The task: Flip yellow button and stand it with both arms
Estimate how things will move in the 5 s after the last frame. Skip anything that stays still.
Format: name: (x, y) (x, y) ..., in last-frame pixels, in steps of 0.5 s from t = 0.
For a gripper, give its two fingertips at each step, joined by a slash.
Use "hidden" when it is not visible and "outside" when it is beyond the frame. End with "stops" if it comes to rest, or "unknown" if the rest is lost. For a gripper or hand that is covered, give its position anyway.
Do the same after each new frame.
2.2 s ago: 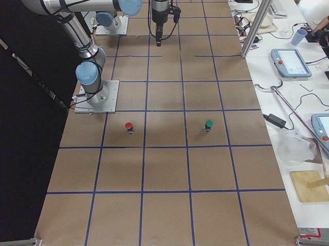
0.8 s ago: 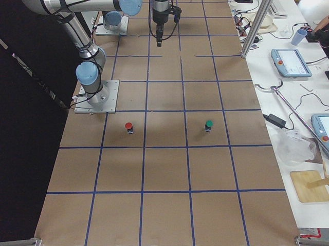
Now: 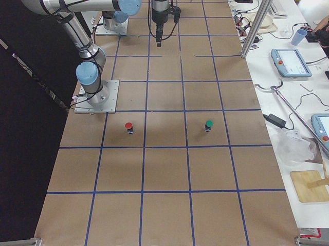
robot's left gripper: outside/(166, 3) (165, 0)/(167, 5) (164, 2)/(166, 6) (164, 3)/(165, 6) (167, 1)/(168, 3) (171, 1)/(172, 2) (173, 4)/(173, 2) outside outside outside outside
robot's right gripper: (160, 36)/(159, 47) (161, 36)/(159, 46) (161, 37)/(159, 47) (161, 37)/(159, 47) (161, 37)/(159, 47) (161, 37)/(159, 47) (168, 28)/(159, 39) (176, 18)/(162, 25) (184, 3)/(167, 5) outside outside

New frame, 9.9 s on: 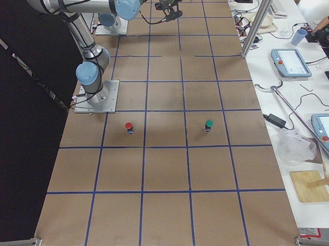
yellow push button: hidden hidden (158, 77) (160, 85) (163, 101) (166, 112) (170, 120) (171, 123) stops
robot's right gripper: (174, 6)/(167, 9) (164, 32)/(160, 37) (160, 59)/(160, 65) (159, 82)/(162, 87) (159, 97)/(164, 102) (166, 112)/(171, 115) (168, 118)/(174, 120) (168, 121)/(174, 124) (167, 122)/(173, 124) (165, 121)/(173, 124) (167, 120)/(180, 125)

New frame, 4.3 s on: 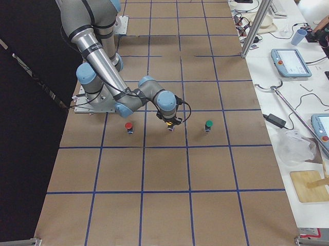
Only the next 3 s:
robot's right gripper: (166, 121)/(173, 124) (166, 121)/(178, 125) (167, 116)/(179, 122) (163, 97)/(175, 108) (165, 66)/(171, 79) (163, 41)/(166, 53) (163, 34)/(162, 45)

